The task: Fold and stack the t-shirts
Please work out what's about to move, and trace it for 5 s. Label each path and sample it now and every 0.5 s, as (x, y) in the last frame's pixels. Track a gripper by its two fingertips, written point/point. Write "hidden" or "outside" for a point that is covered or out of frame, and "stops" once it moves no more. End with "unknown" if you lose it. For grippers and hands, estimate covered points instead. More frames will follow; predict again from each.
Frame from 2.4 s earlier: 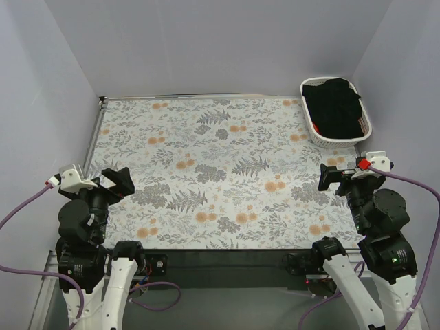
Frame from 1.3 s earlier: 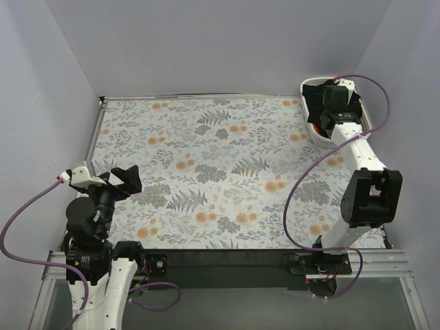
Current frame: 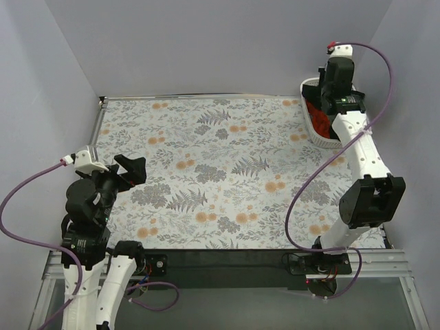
black t-shirt: (335, 100) (261, 131) (186, 162) (222, 172) (244, 178) (244, 178) (244, 178) (244, 178) (244, 178) (243, 178) (235, 180)
robot's left gripper: (117, 164)/(144, 156) (118, 165)/(145, 161) (119, 166)/(146, 165) (149, 168)/(171, 161) (172, 178)/(191, 168) (185, 179)/(203, 172) (182, 182)/(195, 179) (183, 183)/(193, 183) (186, 177)/(196, 176) (188, 174)/(190, 174) (159, 144)/(162, 143)
robot's right gripper: (328, 86)/(330, 86) (218, 70)/(219, 69) (219, 93)/(221, 92) (286, 134)/(311, 135) (250, 183)/(270, 176) (255, 191)/(275, 187) (268, 181)/(288, 180) (268, 182)/(287, 181) (269, 183)/(289, 182) (271, 185)/(290, 185) (271, 181)/(288, 182)

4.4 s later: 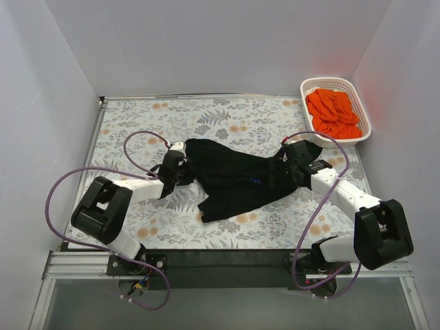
black t-shirt: (244, 178) (236, 180) (230, 181) (230, 181) (230, 181) (230, 181) (231, 168) (233, 127) (233, 108) (230, 141) (228, 174)
robot's left gripper: (190, 176)/(192, 176) (166, 147)/(169, 147) (150, 156)/(153, 155) (154, 166)/(157, 166) (156, 168)/(159, 168) (157, 170)/(160, 170) (156, 157)/(159, 157) (133, 87)/(137, 86) (60, 74)/(65, 73) (76, 74)/(81, 74) (147, 124)/(150, 124)
robot's right gripper: (271, 184)/(290, 183) (271, 186)/(288, 186) (273, 151)/(289, 151) (266, 137)/(280, 136) (265, 136)/(278, 135) (267, 135)/(270, 135) (270, 124)/(271, 124) (321, 29)/(323, 29) (404, 28)/(406, 27) (422, 9)/(426, 9) (301, 76)/(302, 75)

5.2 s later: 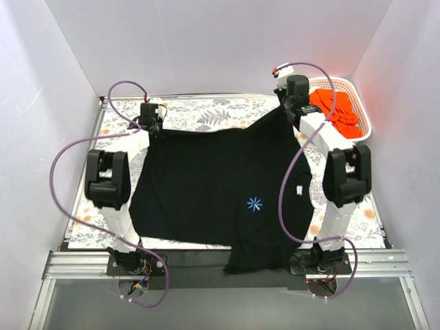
robot's left gripper: (153, 134)/(156, 134) (154, 120)/(156, 120) (152, 125)/(155, 125) (152, 131)/(154, 131) (150, 132)/(153, 132) (147, 129)/(150, 129) (145, 141)/(148, 141) (145, 145)/(147, 146) (140, 151)/(147, 153) (127, 152)/(145, 152) (134, 169)/(145, 151)
robot's right gripper: (288, 98)/(289, 97) (286, 89)/(287, 89) (292, 98)/(293, 97) (296, 108)/(297, 108) (297, 129)/(299, 129) (296, 144)/(298, 144) (294, 156)/(295, 156) (293, 167)/(294, 167) (291, 170)/(294, 170) (286, 164)/(299, 164) (274, 156)/(292, 158)

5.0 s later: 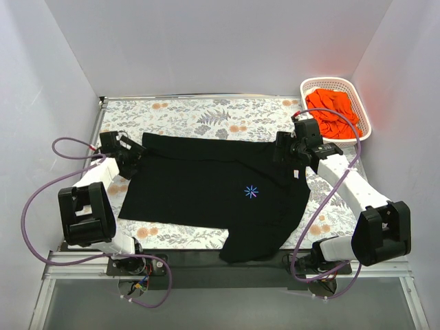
black t-shirt: (221, 190) (221, 190) (221, 190) (221, 190) (221, 190) (221, 190) (219, 191) (215, 192) (213, 193) stops
robot's left gripper: (136, 170)/(146, 152) (144, 162)/(147, 145) (144, 158)/(146, 145) (145, 154)/(146, 145) (141, 150)/(142, 146) (136, 159)/(139, 153) (144, 160)/(153, 151) (141, 172)/(146, 163) (128, 184)/(134, 171) (126, 155)/(134, 143) (130, 156)/(138, 144)
robot's right gripper: (274, 157)/(292, 159) (271, 158)/(286, 160) (268, 157)/(282, 159) (270, 157)/(284, 159) (271, 156)/(285, 159) (273, 155)/(287, 158) (279, 158)/(291, 161) (278, 153)/(289, 155) (276, 132)/(286, 134) (274, 133)/(281, 137) (271, 132)/(276, 135)

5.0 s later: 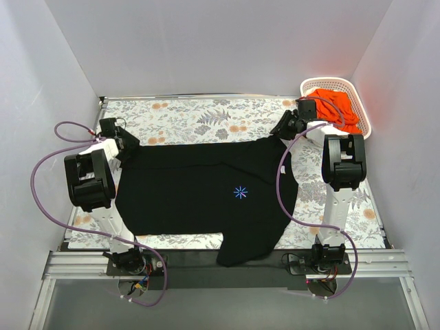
robot's left gripper: (130, 155)/(138, 144) (130, 154)/(137, 144) (130, 153)/(135, 143) (130, 153)/(136, 141) (132, 155)/(144, 141) (141, 164)/(158, 153) (149, 182)/(166, 173) (151, 182)/(168, 173) (152, 180)/(169, 171) (159, 179)/(175, 170) (182, 170)/(199, 163)
robot's right gripper: (271, 132)/(276, 135) (279, 137)/(280, 137) (285, 134)/(286, 134) (286, 141)/(287, 141) (290, 136)/(295, 138) (261, 145)/(266, 144) (250, 154)/(255, 152) (249, 155)/(250, 154) (239, 162)/(240, 162) (224, 189)/(228, 186) (265, 169)/(271, 169)

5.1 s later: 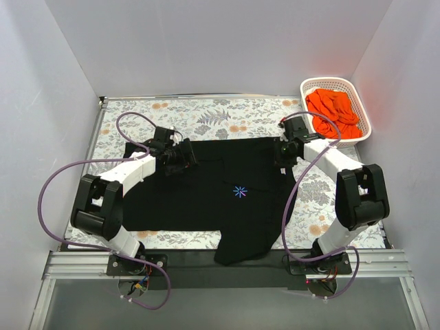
black t-shirt: (211, 192) (211, 192) (211, 192) (211, 189) (214, 177) stops
robot's left gripper: (182, 171)/(199, 164) (163, 153)/(178, 142) (157, 147)/(172, 137) (155, 145)/(169, 134) (159, 134)/(172, 124) (143, 140)/(161, 126) (126, 188)/(141, 170) (123, 214)/(134, 194) (120, 214)/(128, 200) (120, 213)/(127, 200) (118, 220)/(123, 208)
robot's right gripper: (271, 166)/(277, 167) (279, 148)/(284, 151) (279, 144)/(283, 147) (283, 148)/(284, 148) (284, 134)/(285, 135) (286, 128)/(294, 130) (283, 177)/(296, 180) (281, 187)/(296, 188) stops

